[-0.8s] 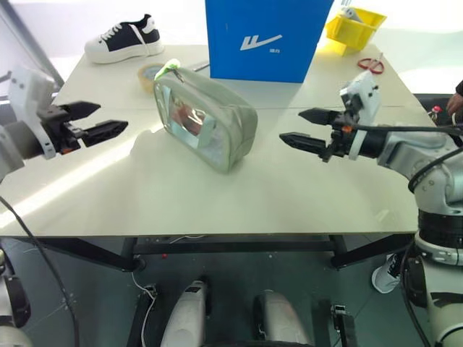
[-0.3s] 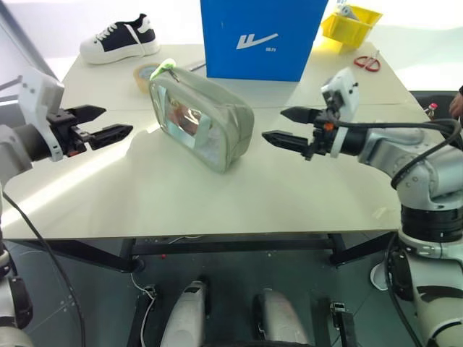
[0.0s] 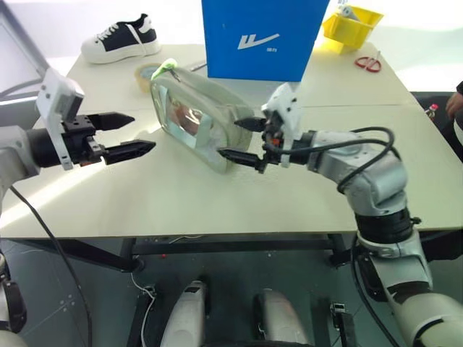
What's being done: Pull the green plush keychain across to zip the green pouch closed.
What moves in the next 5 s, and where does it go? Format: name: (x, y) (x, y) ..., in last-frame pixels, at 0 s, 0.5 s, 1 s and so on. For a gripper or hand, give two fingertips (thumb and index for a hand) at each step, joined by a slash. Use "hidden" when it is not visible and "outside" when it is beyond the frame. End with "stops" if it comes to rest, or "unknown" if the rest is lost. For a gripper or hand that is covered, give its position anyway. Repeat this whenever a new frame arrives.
green pouch with clear window: (203, 119) (200, 119) (231, 120) (232, 120) (230, 120) (235, 126) (236, 132) (235, 136) stops
green plush keychain: (163, 70) (163, 70) (176, 89) (177, 89) (176, 90) (179, 98) (177, 107) (174, 113) (176, 114) stops
left gripper: (135, 119)/(156, 144) (164, 130)/(182, 160) (156, 129)/(175, 155) (150, 129)/(170, 155) (145, 129)/(166, 154) (141, 128)/(162, 152) (141, 125)/(161, 149) (145, 113)/(167, 127) (159, 110)/(171, 114) (155, 95)/(164, 96) (167, 111)/(177, 112)
right gripper: (234, 122)/(216, 150) (230, 127)/(216, 138) (284, 116)/(276, 121) (271, 106)/(259, 121) (256, 98)/(247, 114) (262, 110)/(254, 122) (266, 118)/(258, 128) (266, 123)/(257, 132) stops
human hand: (449, 116)/(454, 120) (442, 114)/(445, 119) (441, 113)/(444, 119) (441, 113)/(444, 119) (438, 113)/(441, 118) (438, 111)/(441, 116) (438, 111)/(441, 116) (439, 114)/(442, 120) (439, 115)/(443, 121) (443, 105)/(447, 110) (439, 109)/(444, 117)

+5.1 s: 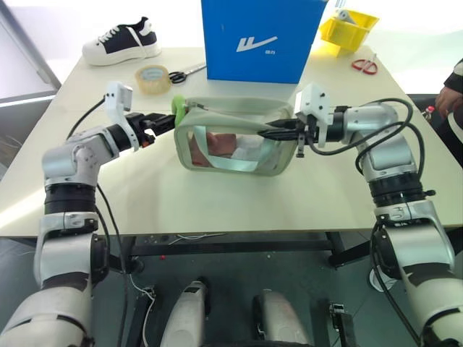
green pouch with clear window: (236, 137) (236, 137) (236, 137) (237, 137) (238, 137) (224, 143) (212, 146) (211, 145) (215, 143) (220, 144) (221, 144)
green plush keychain: (179, 112) (175, 96) (200, 101) (214, 103) (214, 99) (200, 103) (185, 106) (182, 104) (231, 87) (282, 122) (290, 159)
left gripper: (171, 116)/(180, 117) (166, 93)/(172, 95) (184, 91)/(197, 100) (183, 114)/(199, 130) (185, 130)/(194, 140) (178, 135)/(182, 139) (165, 139)/(170, 142) (165, 138)/(169, 142) (168, 137)/(173, 141) (172, 139)/(177, 142) (172, 139)/(177, 143)
right gripper: (265, 124)/(257, 133) (265, 122)/(257, 132) (265, 122)/(257, 132) (266, 122)/(258, 131) (267, 121)/(259, 130) (252, 129)/(244, 141) (211, 91)/(204, 117) (179, 81)/(175, 100) (219, 72)/(216, 77) (275, 105)/(272, 110) (299, 128)/(288, 138)

